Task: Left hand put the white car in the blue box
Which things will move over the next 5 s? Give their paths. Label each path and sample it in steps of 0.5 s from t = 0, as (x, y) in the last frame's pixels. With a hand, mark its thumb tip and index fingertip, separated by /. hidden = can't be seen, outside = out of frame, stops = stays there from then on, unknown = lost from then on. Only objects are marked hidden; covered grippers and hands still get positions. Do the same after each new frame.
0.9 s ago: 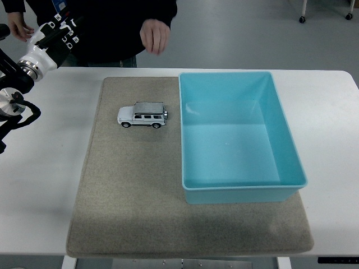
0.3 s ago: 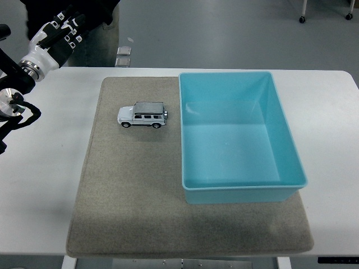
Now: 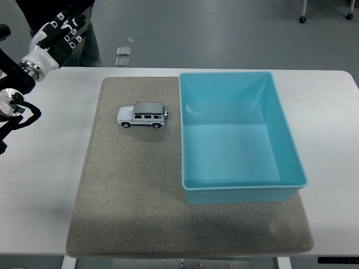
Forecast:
white toy car: (142, 115) (142, 115) (142, 115) (142, 115) (142, 115) (142, 115) (142, 115) (142, 115) (140, 115) (141, 117) (140, 81)
black and white robot hand: (85, 17)/(72, 6) (86, 17)/(73, 7) (89, 17)/(77, 6) (115, 41)/(106, 14) (136, 83)/(137, 36) (133, 119)/(148, 76) (137, 130)/(155, 94) (141, 131)/(159, 101) (141, 128)/(155, 104) (146, 127)/(155, 105) (145, 92)/(154, 69)

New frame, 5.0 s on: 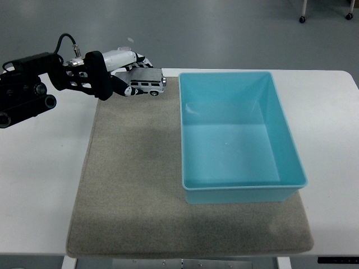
white toy car: (140, 81) (201, 71) (241, 140) (238, 162) stops
black and white robot hand: (145, 92)/(154, 69) (205, 84)/(219, 58) (238, 152)/(259, 133) (237, 174)/(257, 155) (234, 167)/(268, 137) (227, 99)/(248, 74) (220, 9)/(210, 0) outside (96, 14)/(73, 4) (96, 19)/(76, 12) (91, 18)/(72, 12)

